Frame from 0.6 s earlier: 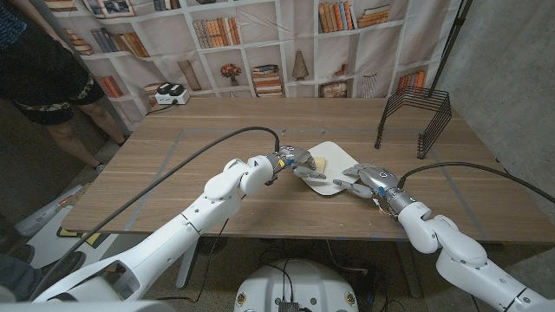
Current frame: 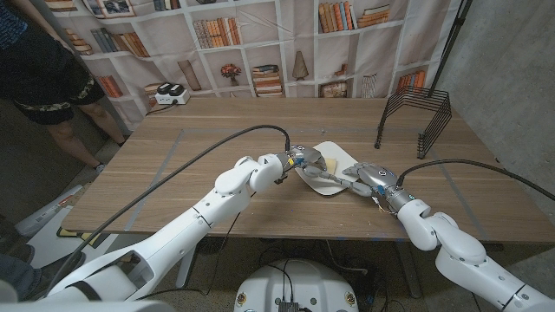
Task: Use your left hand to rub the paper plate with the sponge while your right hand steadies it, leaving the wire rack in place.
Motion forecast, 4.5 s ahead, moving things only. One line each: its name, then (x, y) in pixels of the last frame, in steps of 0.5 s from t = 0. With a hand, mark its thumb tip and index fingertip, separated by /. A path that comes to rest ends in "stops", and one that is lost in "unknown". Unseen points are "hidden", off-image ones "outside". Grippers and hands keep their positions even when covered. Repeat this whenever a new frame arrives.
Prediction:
left robot hand: (335, 178)/(326, 170) (330, 175)/(320, 167) (328, 175)/(318, 167) (334, 180)/(327, 173) (332, 174)/(323, 166) (327, 169)/(317, 161) (327, 171)/(317, 162) (325, 168)/(316, 161) (324, 166)/(315, 158) (322, 165)/(313, 155)

